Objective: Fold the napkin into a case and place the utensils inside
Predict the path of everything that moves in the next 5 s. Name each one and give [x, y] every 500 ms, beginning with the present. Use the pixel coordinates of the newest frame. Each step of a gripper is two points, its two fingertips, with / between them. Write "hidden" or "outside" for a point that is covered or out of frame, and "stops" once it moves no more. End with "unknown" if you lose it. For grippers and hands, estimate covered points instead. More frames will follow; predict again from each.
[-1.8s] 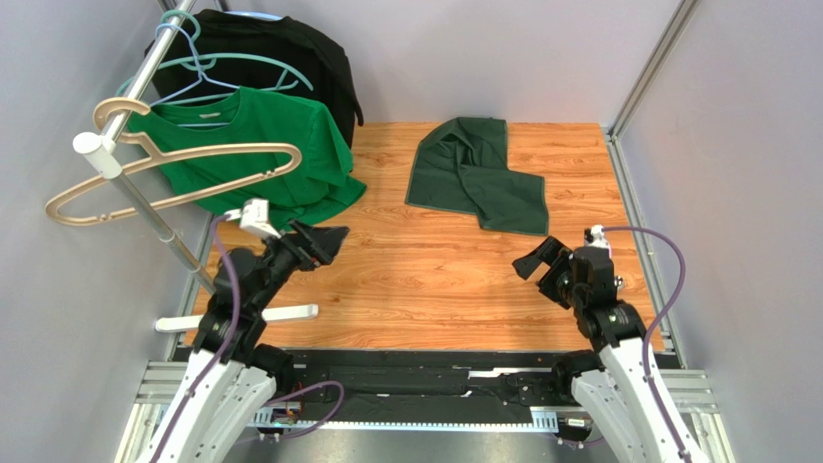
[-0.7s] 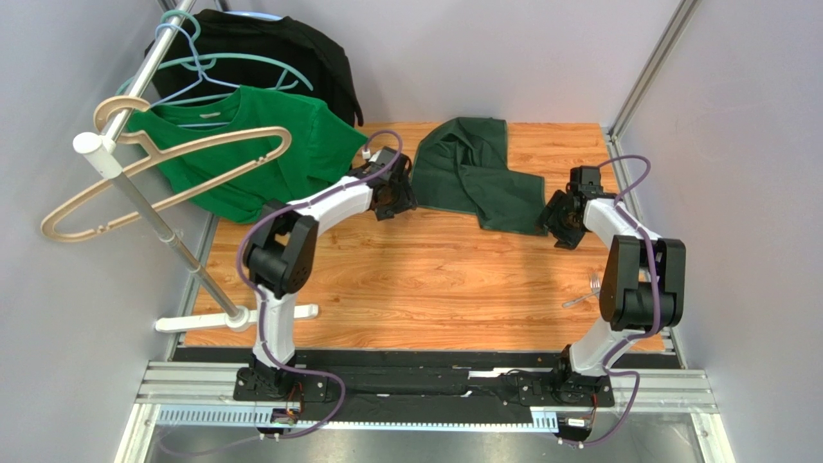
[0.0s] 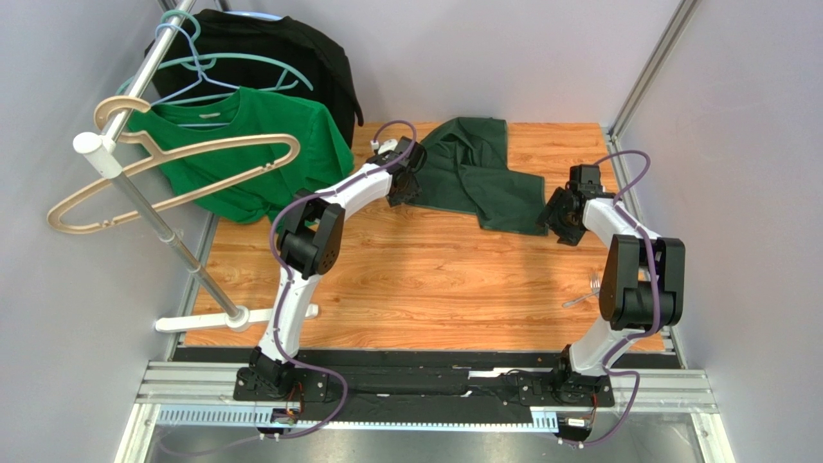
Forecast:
dark green napkin: [475, 177] [475, 177] [464, 189] [464, 189] [452, 214] [453, 219] [454, 220] [454, 220] [454, 222] [459, 202] [473, 246]
robot's left gripper: [400, 203]/[413, 197] [409, 199]/[409, 199] [396, 220]/[396, 220] [398, 225]/[398, 225] [377, 251]/[377, 251] [368, 263]/[380, 262] [365, 258]/[376, 256] [371, 256]/[382, 254] [373, 254]/[373, 254] [335, 148]/[335, 148] [306, 155]/[306, 155]
robot's right gripper: [540, 228]/[559, 240] [541, 234]/[562, 247] [543, 236]/[556, 245] [543, 231]/[550, 234] [544, 249]/[544, 249] [542, 260]/[542, 260] [542, 261]/[542, 261] [542, 261]/[542, 261] [544, 253]/[544, 253] [614, 179]/[614, 179] [688, 224]/[688, 224]

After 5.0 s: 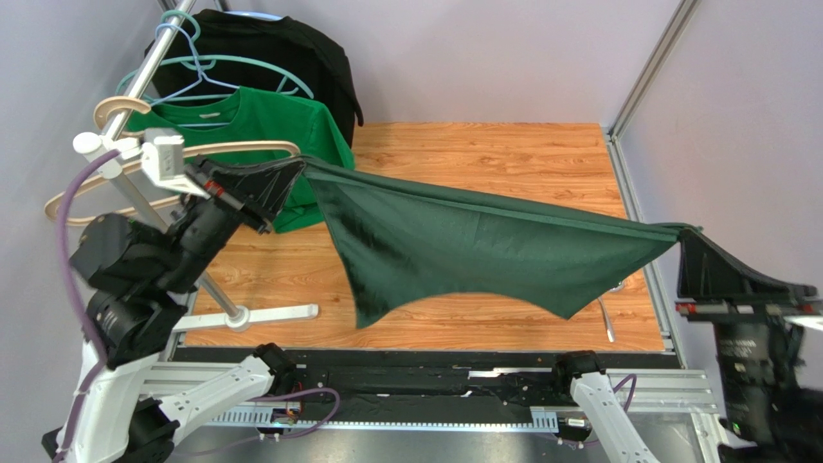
dark green napkin: [473, 244] [473, 272] [471, 237] [469, 231] [469, 244] [468, 250] [468, 252] [468, 254] stops
robot's left gripper: [306, 155]/[306, 155] [388, 148]/[388, 148] [401, 152]/[401, 152] [393, 164]/[393, 164] [370, 206]/[370, 206] [377, 243]/[377, 243] [374, 253]/[374, 253] [374, 256]/[374, 256] [372, 254]/[372, 254] [371, 262]/[371, 262] [368, 262]/[370, 262]
robot's right gripper: [687, 224]/[687, 224] [583, 171]/[583, 171] [562, 166]/[562, 166] [561, 188]/[561, 188] [569, 235]/[569, 235] [566, 268]/[566, 268] [564, 282]/[564, 282] [560, 289]/[560, 289] [568, 280]/[568, 280] [560, 302]/[560, 302] [554, 310]/[557, 312]

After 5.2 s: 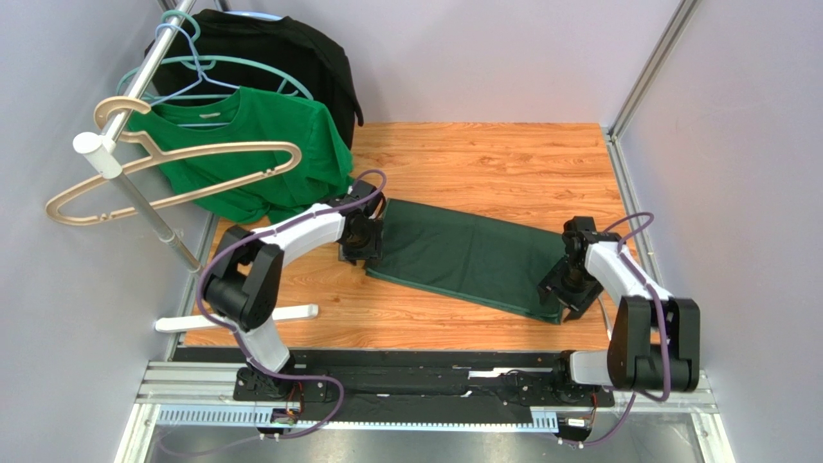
dark green napkin: [467, 260] [467, 260] [467, 260] [467, 260] [467, 260] [458, 247] [457, 246] [456, 246] [451, 246] [464, 250] [473, 265]
robot's left gripper: [357, 263]/[377, 263] [407, 243]/[412, 243] [411, 259]/[414, 259] [410, 263]/[414, 263] [437, 267]/[442, 267] [425, 271]/[431, 271] [431, 264]/[437, 264] [437, 258]/[443, 259] [451, 238]/[457, 238] [457, 240]/[460, 239] [495, 256]/[499, 255]
robot's right gripper: [544, 303]/[565, 319] [533, 252]/[553, 267] [514, 226]/[536, 237] [504, 215]/[528, 224] [522, 259]/[542, 270] [498, 230]/[520, 236] [530, 231]/[556, 236] [529, 239]/[547, 241] [531, 240]/[531, 240] [547, 239]/[547, 239] [526, 224]/[526, 224]

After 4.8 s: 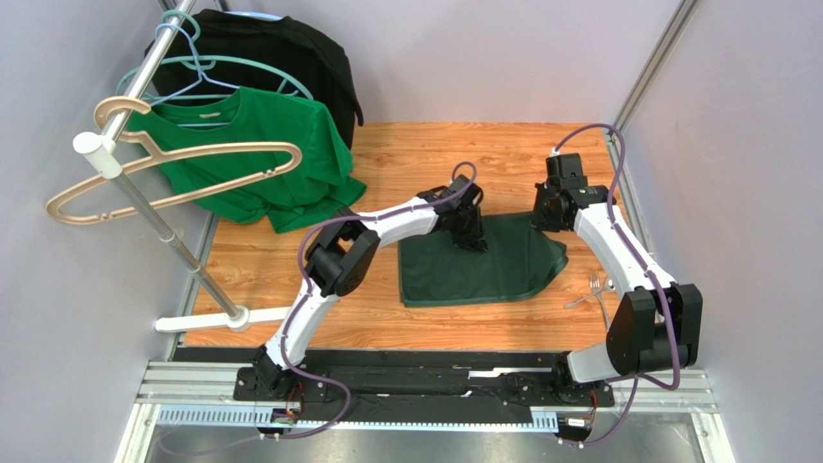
dark green napkin: [478, 260] [465, 274] [466, 273] [470, 267] [469, 264] [462, 264] [456, 265] stops
robot's left gripper: [484, 250]/[487, 250] [456, 262]/[461, 261] [416, 286]/[420, 286] [433, 252]/[437, 253] [400, 262]/[403, 262] [410, 263]/[412, 263] [411, 262]/[413, 262] [410, 262]/[413, 262] [409, 263]/[412, 263] [406, 265]/[411, 265] [398, 244]/[406, 244]
robot's right gripper: [536, 227]/[536, 227] [519, 225]/[519, 225] [519, 225]/[519, 225] [529, 228]/[529, 228] [522, 230]/[522, 230] [471, 229]/[471, 229] [434, 236]/[434, 236] [427, 243]/[427, 243] [434, 259]/[434, 259] [424, 262]/[430, 262] [445, 247]/[464, 251]

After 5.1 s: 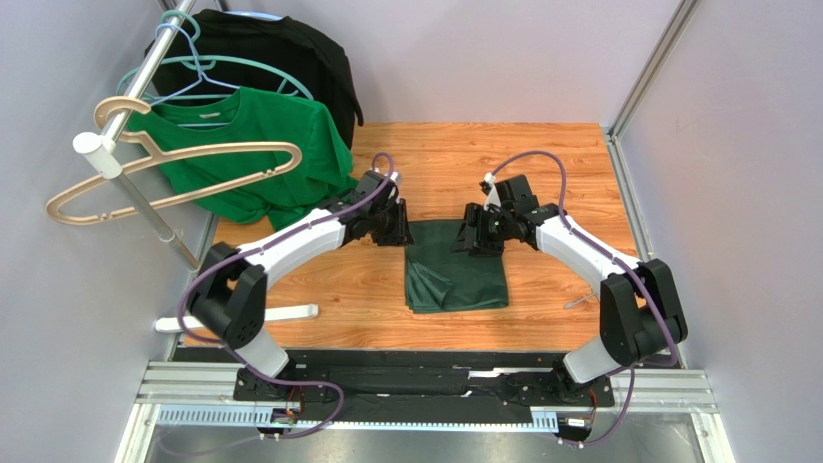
robot's left gripper: [405, 244]/[412, 243] [449, 263]/[456, 263] [445, 272]/[453, 273] [432, 289]/[434, 289] [408, 279]/[412, 280] [417, 297]/[419, 297] [415, 259]/[421, 260] [393, 266]/[396, 266] [390, 259]/[396, 259] [387, 278]/[391, 278] [402, 267]/[406, 268]
robot's right gripper: [451, 251]/[467, 254] [483, 280]/[484, 280] [505, 292]/[505, 292] [498, 295]/[498, 295] [492, 291]/[492, 291] [499, 289]/[499, 289] [502, 245]/[507, 247] [506, 272]/[506, 272] [493, 249]/[493, 249] [503, 262]/[503, 262] [489, 260]/[493, 260]

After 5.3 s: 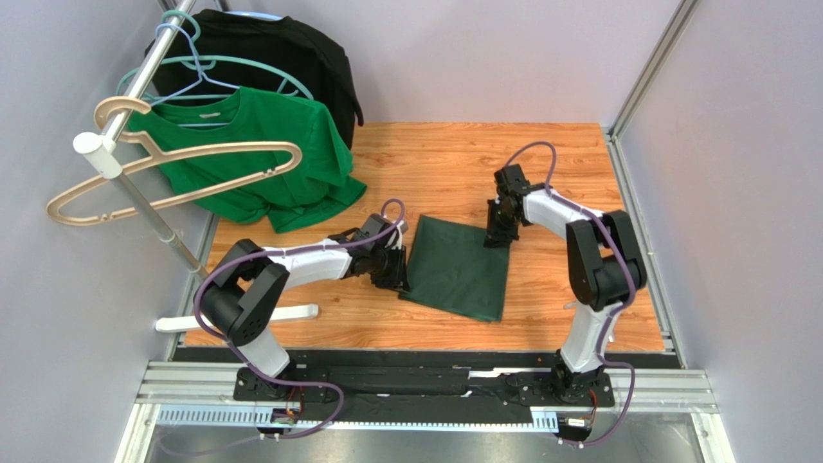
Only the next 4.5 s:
robot's left gripper: [405, 290]/[409, 290] [413, 295]/[419, 296] [423, 289]/[427, 290] [423, 291]/[427, 292] [421, 294]/[425, 294] [408, 280]/[413, 280] [404, 274]/[408, 273] [404, 281]/[410, 281] stops
robot's right gripper: [486, 245]/[491, 246] [501, 251]/[520, 254] [512, 297]/[518, 300] [508, 300]/[515, 302] [512, 300]/[512, 300] [489, 267]/[489, 267] [437, 235]/[437, 235] [426, 233]/[426, 233] [418, 235]/[418, 235] [416, 233]/[416, 233]

